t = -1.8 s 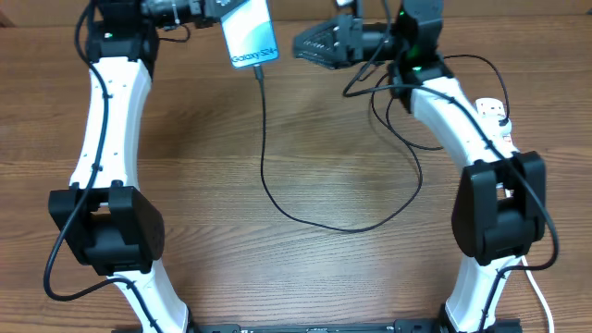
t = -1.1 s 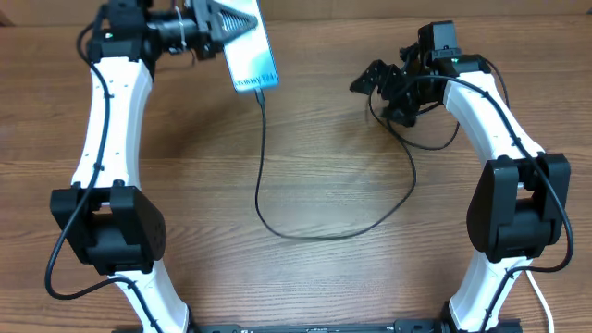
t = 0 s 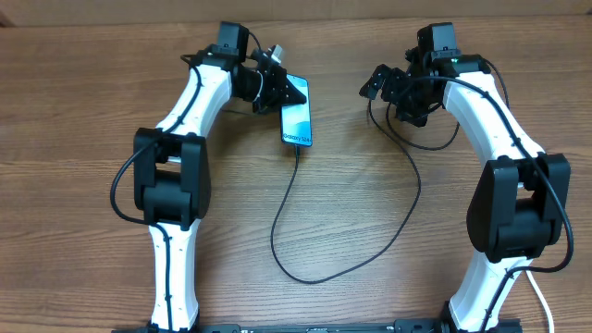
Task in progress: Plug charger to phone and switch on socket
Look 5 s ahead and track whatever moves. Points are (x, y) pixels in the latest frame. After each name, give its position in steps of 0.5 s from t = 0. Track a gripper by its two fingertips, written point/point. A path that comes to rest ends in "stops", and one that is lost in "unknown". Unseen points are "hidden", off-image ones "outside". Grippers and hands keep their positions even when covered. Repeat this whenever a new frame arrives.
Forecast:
blue-screen Galaxy phone: (295, 110) (313, 123) (311, 123) (311, 124) (311, 126) (311, 128) (311, 130) (311, 132) stops
robot's left gripper: (306, 100)/(306, 100) (320, 112)/(320, 112) (317, 112)/(318, 111) (314, 112)/(315, 112) (315, 118)/(316, 118) (312, 120)/(319, 117) (311, 122)/(322, 115) (306, 125)/(331, 110) (292, 130)/(323, 111) (282, 130)/(314, 112) (239, 101)/(280, 93)

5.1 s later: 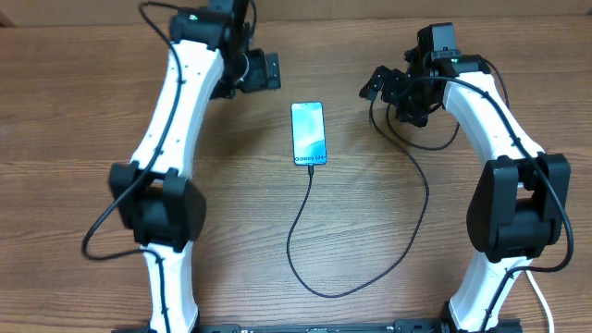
robot's right gripper: (363, 94)/(396, 113) (361, 96)/(394, 114) (411, 87)/(434, 112) (466, 82)/(488, 109) (498, 77)/(529, 105) (497, 84)/(528, 113) (497, 86)/(528, 114) (491, 95)/(521, 122) (480, 106)/(508, 133) stops

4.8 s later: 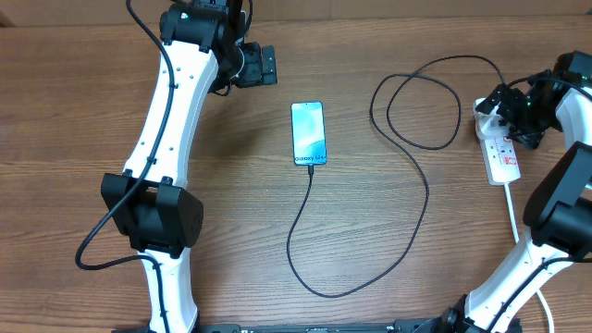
robot's right gripper: (479, 108)/(509, 134) (478, 110)/(509, 135) (480, 111)/(511, 136) (475, 111)/(507, 135) (475, 111)/(506, 135) (475, 111)/(506, 135) (476, 111)/(506, 136) (471, 113)/(501, 138) (469, 112)/(498, 139) (473, 113)/(504, 141) (502, 85)/(537, 117)

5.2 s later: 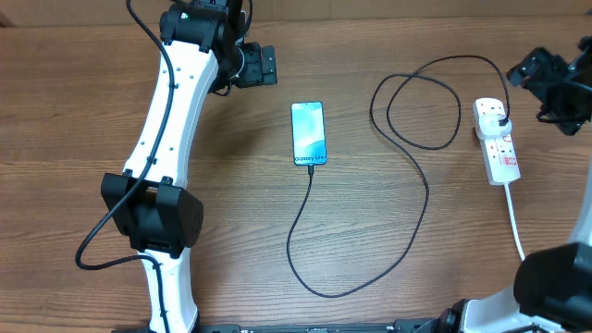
robot's left gripper: (226, 85)/(271, 78) (226, 85)/(271, 78) (226, 85)/(271, 78) (226, 85)/(271, 78) (232, 58)/(277, 52) (215, 82)/(262, 77) (172, 141)/(221, 131) (156, 185)/(201, 175) (148, 199)/(193, 186) (151, 200)/(199, 193) (157, 195)/(208, 197)

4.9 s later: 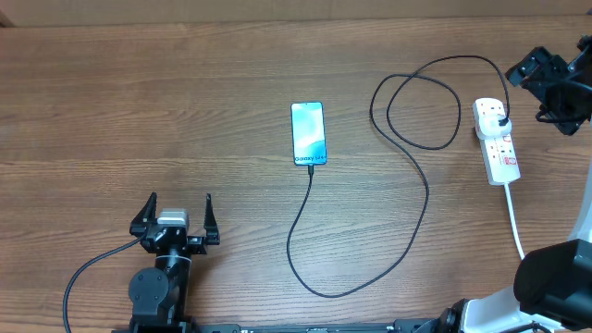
robot's right gripper: (509, 75)/(545, 109) (509, 75)/(545, 109) (509, 75)/(545, 109) (509, 75)/(545, 109) (511, 72)/(547, 106) (505, 62)/(542, 92) (471, 85)/(511, 102) (475, 132)/(513, 149) (466, 164)/(504, 178) (446, 176)/(492, 181) (440, 182)/(488, 184)

